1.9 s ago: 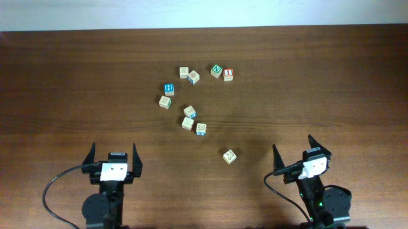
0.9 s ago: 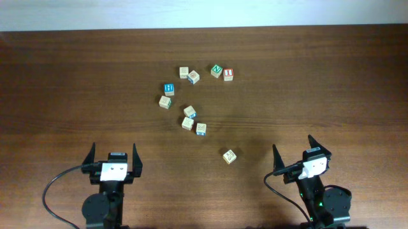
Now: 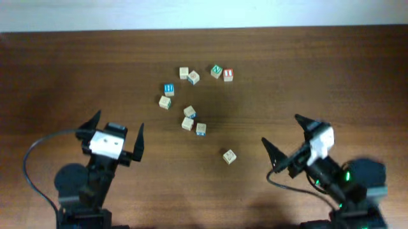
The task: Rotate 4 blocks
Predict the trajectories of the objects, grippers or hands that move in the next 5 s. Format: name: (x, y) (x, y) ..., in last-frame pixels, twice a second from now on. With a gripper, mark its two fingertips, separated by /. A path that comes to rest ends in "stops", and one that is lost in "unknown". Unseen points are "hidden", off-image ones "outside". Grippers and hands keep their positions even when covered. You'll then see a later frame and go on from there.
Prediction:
cream wooden block with green B: (229, 156) (229, 156) (229, 156) hidden hidden hidden hidden (247, 122) (247, 122) hidden (247, 122)
cream wooden block with blue side: (201, 129) (201, 129) (201, 129) (201, 129) hidden hidden hidden hidden (233, 121) hidden (234, 122)
cream wooden block with red side: (187, 123) (187, 123) (187, 123) (187, 123) (187, 123) (187, 123) (187, 123) (187, 123) (187, 123) (193, 124) (222, 118)
robot's left gripper: (103, 112)/(141, 124) (140, 105)/(164, 112) (143, 106)/(166, 109) (143, 106)/(166, 109) (142, 105)/(166, 108) (108, 113)/(138, 108) (104, 116)/(135, 110) (104, 116)/(135, 110) (104, 116)/(135, 110) (101, 116)/(132, 109) (101, 116)/(132, 109)
robot's right gripper: (264, 137)/(293, 115) (232, 134)/(250, 131) (225, 151)/(238, 144) (228, 152)/(233, 150) (237, 120)/(248, 120) (195, 120)/(210, 121) (200, 128)/(206, 129) (226, 119)/(231, 119) (223, 109)/(234, 110) (187, 122)/(195, 123) (220, 115)/(227, 115)

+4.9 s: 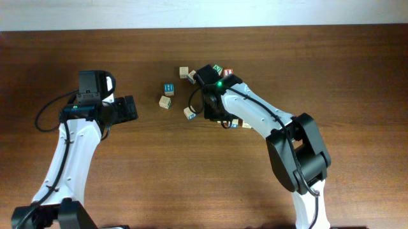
cream wooden block with red side: (222, 118) (224, 118) (224, 118) (224, 118) (230, 118) stops
cream wooden block with blue side: (190, 113) (190, 113) hidden (210, 118) (217, 115) stops
robot's left gripper: (101, 116)/(132, 109) (101, 116)/(132, 109) (101, 116)/(132, 108) (101, 116)/(132, 108) (101, 115)/(132, 108) (150, 112)/(158, 111) (177, 113)/(178, 113) (168, 110)/(168, 110) (161, 110)/(162, 109) (151, 110)/(151, 110) (151, 110)/(152, 110)
robot's right gripper: (217, 116)/(224, 116) (216, 116)/(229, 116) (183, 117)/(194, 111) (207, 119)/(214, 118) (208, 115)/(221, 114) (243, 88)/(249, 89) (225, 110)/(226, 110) (217, 101)/(220, 101) (211, 109)/(213, 109) (205, 111)/(206, 110) (211, 111)/(213, 111)

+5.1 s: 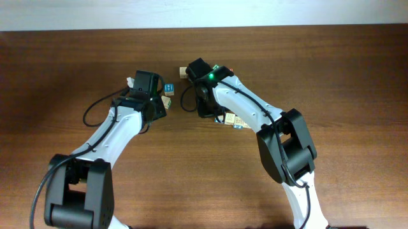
cream wooden block with green B: (248, 122) (249, 123) (249, 123) (247, 122) (233, 120) (222, 117) hidden hidden hidden hidden (222, 117)
cream wooden block with blue side: (238, 122) (240, 123) (240, 123) (237, 122) (224, 120) (214, 119) hidden hidden hidden hidden (214, 117)
cream wooden block with red side: (229, 119) (231, 119) (231, 119) (228, 119) (215, 118) (204, 117) hidden hidden hidden hidden (204, 117)
cream wooden block with blue side: (219, 116) (222, 117) (222, 117) (219, 117) (206, 116) (195, 116) stops
robot's left gripper: (151, 110)/(152, 110) (151, 113)/(151, 113) (160, 115)/(160, 115) (160, 115)/(160, 115) (160, 115)/(160, 115) (162, 116)/(162, 115) (159, 115)/(160, 115) (159, 115)/(160, 115) (159, 115)/(160, 115) (159, 115)/(160, 115) (167, 116)/(167, 116)
robot's right gripper: (213, 112)/(214, 112) (233, 81)/(234, 80) (261, 119)/(261, 119) (258, 122)/(258, 122) (239, 119)/(239, 119) (233, 115)/(234, 116) (212, 127)/(212, 127) (213, 126)/(213, 126) (213, 124)/(213, 124) (213, 124)/(213, 124) (255, 91)/(255, 91)

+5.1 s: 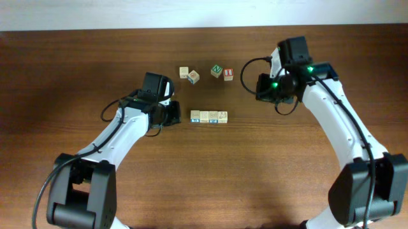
robot's left gripper: (174, 116)/(174, 116) (190, 111)/(190, 111) (183, 113)/(183, 113) (188, 113)/(188, 113) (191, 115)/(191, 115) (191, 115)/(191, 115) (191, 115)/(191, 115) (191, 115)/(191, 115) (191, 115)/(191, 115) (189, 114)/(189, 114) (187, 114)/(187, 114)
robot's right gripper: (257, 93)/(258, 93) (247, 104)/(247, 104) (238, 112)/(238, 112) (237, 117)/(237, 117) (237, 116)/(237, 116) (232, 116)/(232, 116) (231, 117)/(231, 117) (230, 117)/(230, 117) (228, 117)/(228, 117) (226, 117)/(226, 117) (223, 114)/(223, 114)

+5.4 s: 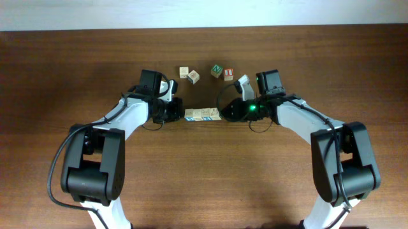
cream wooden block with green B: (215, 114) (207, 108) (204, 107) (196, 106) (192, 106) stops
cream wooden block with blue side: (207, 114) (200, 110) (198, 109) (193, 109) stops
robot's left gripper: (186, 114)/(186, 114) (182, 114)/(182, 114) (182, 114)/(182, 114) (182, 115)/(182, 115) (186, 116)/(186, 116) (188, 116)/(188, 116) (175, 112)/(175, 112) (175, 112)/(175, 112) (174, 113)/(174, 113) (131, 87)/(163, 89) (131, 87)/(163, 89)
robot's right gripper: (221, 113)/(221, 113) (211, 107)/(211, 107) (208, 105)/(208, 105) (199, 105)/(199, 105) (196, 104)/(196, 104) (194, 103)/(194, 103) (194, 103)/(194, 103) (194, 103)/(194, 103) (196, 95)/(196, 95) (281, 117)/(319, 110) (309, 159)/(353, 153)

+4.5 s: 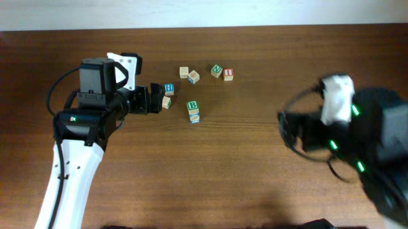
robot's left gripper: (131, 87)/(163, 89) (131, 87)/(163, 89) (130, 87)/(163, 89) (130, 87)/(163, 89) (129, 87)/(162, 89) (103, 122)/(142, 129) (113, 140)/(148, 147) stops
robot's right gripper: (281, 117)/(319, 110) (309, 159)/(353, 153) (289, 140)/(324, 134) (282, 142)/(315, 136) stops

